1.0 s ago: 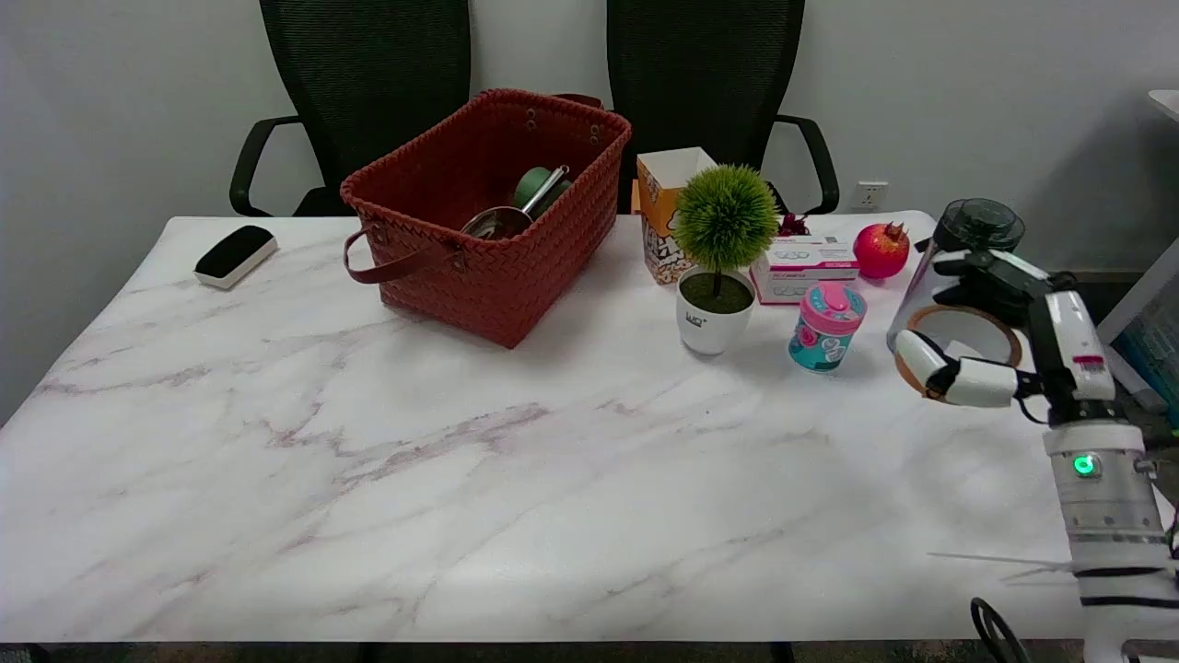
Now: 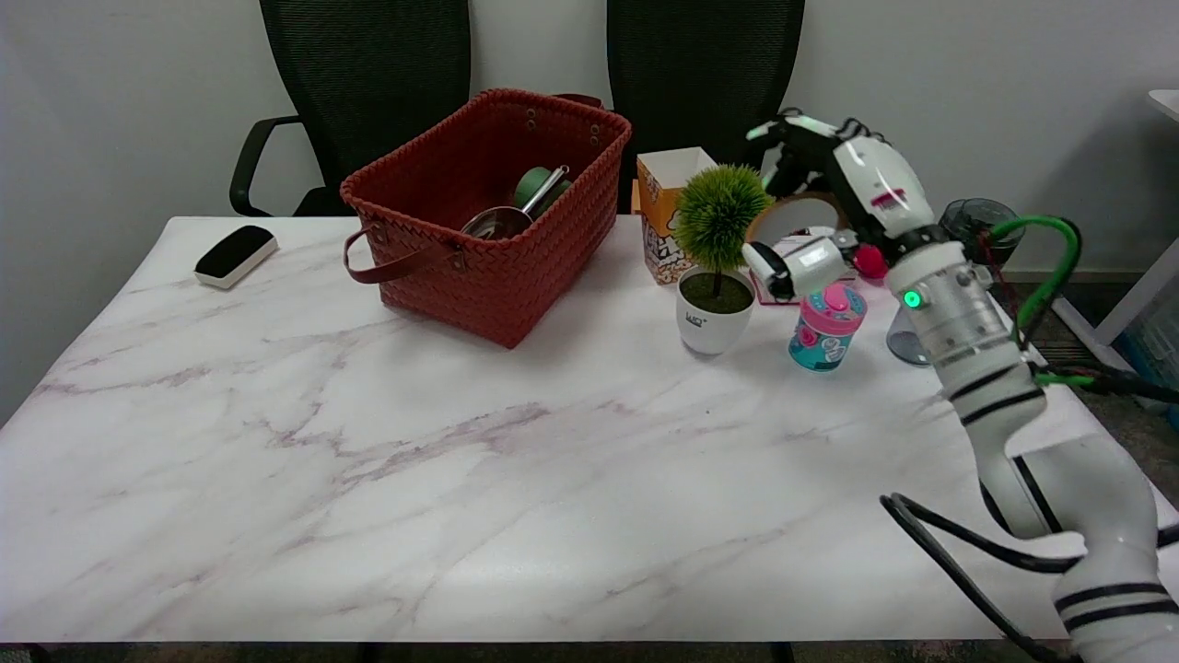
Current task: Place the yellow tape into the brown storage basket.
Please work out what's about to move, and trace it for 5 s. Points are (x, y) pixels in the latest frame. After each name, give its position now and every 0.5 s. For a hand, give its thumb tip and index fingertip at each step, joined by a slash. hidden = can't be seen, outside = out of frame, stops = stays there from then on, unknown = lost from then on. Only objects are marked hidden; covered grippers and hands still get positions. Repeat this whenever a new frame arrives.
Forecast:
yellow tape roll: (801, 241) (711, 179) (641, 98) (558, 72) (488, 90) (473, 129) (477, 149) hidden hidden hidden hidden
white five-fingered robot hand: (748, 250)/(748, 134) (661, 199)/(645, 72) (577, 125)/(551, 7) (496, 88)/(507, 20) (435, 111)/(411, 37) (422, 151)/(398, 79) (424, 185)/(385, 52) (414, 212)/(380, 38) (396, 201)/(376, 15) (415, 168)/(420, 0) (477, 166)/(496, 0)

